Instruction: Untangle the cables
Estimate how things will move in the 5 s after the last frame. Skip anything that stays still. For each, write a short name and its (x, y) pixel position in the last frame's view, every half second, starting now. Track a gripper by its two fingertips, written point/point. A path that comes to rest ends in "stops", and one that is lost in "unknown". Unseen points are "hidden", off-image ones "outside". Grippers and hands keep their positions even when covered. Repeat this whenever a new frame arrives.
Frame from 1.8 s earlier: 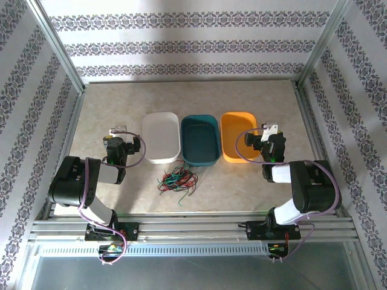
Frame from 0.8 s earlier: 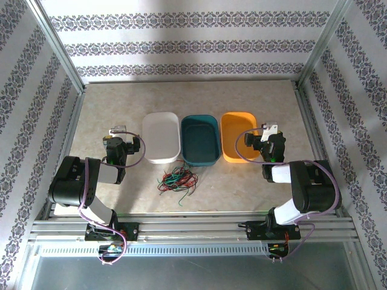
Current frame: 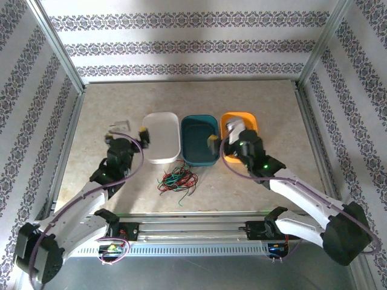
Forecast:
black cable: (183, 182) (183, 182) (183, 182) (184, 182) (187, 179) (205, 156) (230, 127) (258, 107) (243, 130) stops
robot's left gripper: (117, 131)/(140, 128) (161, 167)/(179, 177) (160, 170)/(178, 180) (161, 170)/(179, 180) (164, 172)/(178, 180) (166, 171)/(181, 179) (167, 170)/(182, 179) (168, 170)/(184, 179) (171, 166)/(188, 176) (171, 164)/(188, 175) (170, 163)/(188, 173)
robot's right gripper: (213, 136)/(233, 129) (193, 182)/(199, 176) (196, 176)/(200, 173) (196, 179)/(199, 177) (199, 175)/(199, 175) (216, 146)/(216, 146) (250, 113)/(250, 113) (275, 107)/(275, 107) (256, 127)/(256, 127) (265, 131)/(265, 131) (259, 134)/(259, 134)

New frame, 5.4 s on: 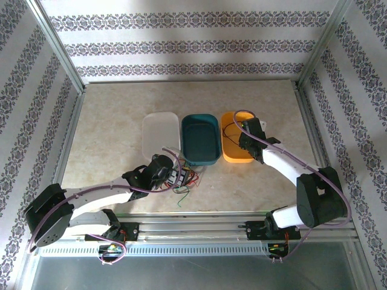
black cable: (181, 178) (180, 179) (179, 179) (179, 179) (181, 177) (185, 173) (188, 168) (207, 146) (237, 128) (261, 99) (262, 103)
green cable: (182, 184) (181, 185) (180, 185) (180, 184) (181, 183) (183, 182) (185, 180) (187, 177) stops
robot's left gripper: (167, 159)/(186, 169) (155, 158)/(176, 164) (145, 162)/(165, 165) (148, 168)/(167, 171) (155, 170)/(173, 175) (159, 171)/(175, 175) stops
robot's right gripper: (245, 139)/(252, 141) (219, 140)/(230, 139) (181, 177)/(188, 170) (182, 176)/(187, 170) (187, 173)/(187, 173) (190, 175)/(193, 172) (195, 164)/(195, 164) (216, 128)/(216, 128) (259, 106)/(259, 106) (286, 81)/(286, 81) (283, 68)/(283, 68)

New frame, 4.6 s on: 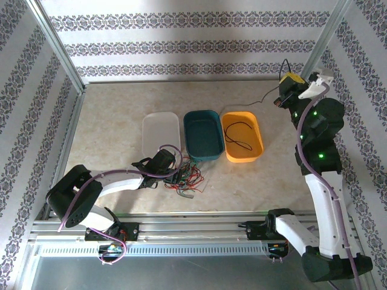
black cable: (265, 92) (261, 105) (248, 121) (241, 133) (240, 137) stops
black cable: (187, 175) (187, 175) (187, 175) (187, 175) (187, 175) (187, 175) (187, 175) (187, 175) (187, 175) (195, 168) (215, 150)
robot's right gripper: (287, 74)/(287, 74) (283, 71)/(283, 71) (263, 112)/(263, 112) (244, 130)/(244, 130) (241, 134)/(241, 134) (244, 124)/(253, 127) (195, 176)/(201, 172) (199, 176)/(203, 174) (198, 173)/(202, 171) (201, 170)/(201, 170) (213, 147)/(213, 147)

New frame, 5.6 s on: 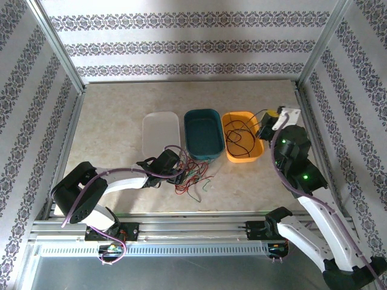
black cable: (239, 129) (253, 114) (262, 111) (262, 122) (258, 129) (242, 136) (241, 136) stops
robot's right gripper: (268, 112)/(268, 112) (300, 93)/(300, 93) (283, 98)/(283, 98) (307, 102)/(307, 102) (278, 109)/(278, 109) (255, 130)/(255, 130) (250, 132)/(259, 136) (223, 139)/(232, 139) (192, 167)/(196, 165) stops

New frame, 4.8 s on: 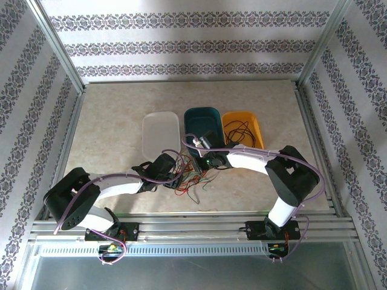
black cable: (189, 178) (190, 178) (191, 171) (200, 156) (219, 134) (213, 132) (225, 118) (252, 105) (252, 123) (264, 112) (250, 123)
red cable: (196, 174) (196, 174) (198, 172) (202, 168) (207, 161) (208, 168) (209, 176) stops
green cable: (200, 176) (201, 175) (203, 175) (207, 170) (215, 155) (218, 170) (214, 187) stops
robot's right gripper: (195, 166)/(200, 164) (196, 168)/(198, 167) (200, 154)/(200, 154) (216, 125)/(216, 125) (246, 100)/(246, 100) (218, 113)/(218, 113) (236, 99)/(236, 99) (267, 100)/(267, 100) (264, 120)/(264, 120) (287, 99)/(287, 99) (265, 112)/(265, 112)

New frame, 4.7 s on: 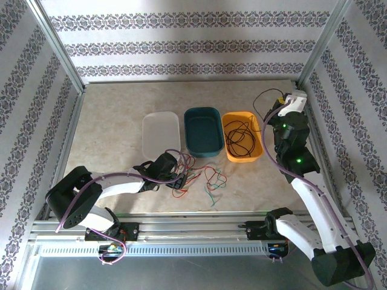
black cable: (262, 109) (241, 132) (239, 136) stops
red cable: (209, 176) (209, 176) (209, 176) (209, 176) (209, 176) (209, 176) (201, 171) (199, 165) (204, 153) (211, 133) (240, 100)
red cable: (184, 178) (184, 178) (184, 178) (184, 178) (184, 178) (184, 178) (183, 179) (183, 180) (182, 181) (180, 181) (177, 182)
green cable: (214, 187) (214, 187) (214, 187) (214, 187) (214, 187) (214, 187) (209, 182) (207, 179) (210, 172) stops
robot's left gripper: (166, 170)/(183, 178) (166, 170)/(183, 178) (166, 170)/(183, 178) (166, 169)/(183, 177) (171, 166)/(187, 175) (171, 163)/(187, 173) (176, 164)/(192, 175) (182, 162)/(197, 173) (184, 165)/(197, 174) (179, 163)/(193, 173) (177, 163)/(193, 173)
robot's right gripper: (281, 99)/(281, 99) (256, 126)/(256, 126) (247, 140)/(247, 140) (248, 124)/(258, 127) (201, 172)/(209, 168) (204, 176)/(205, 176) (197, 161)/(197, 161) (197, 155)/(197, 155) (203, 141)/(203, 141) (224, 108)/(224, 108) (227, 85)/(227, 85)

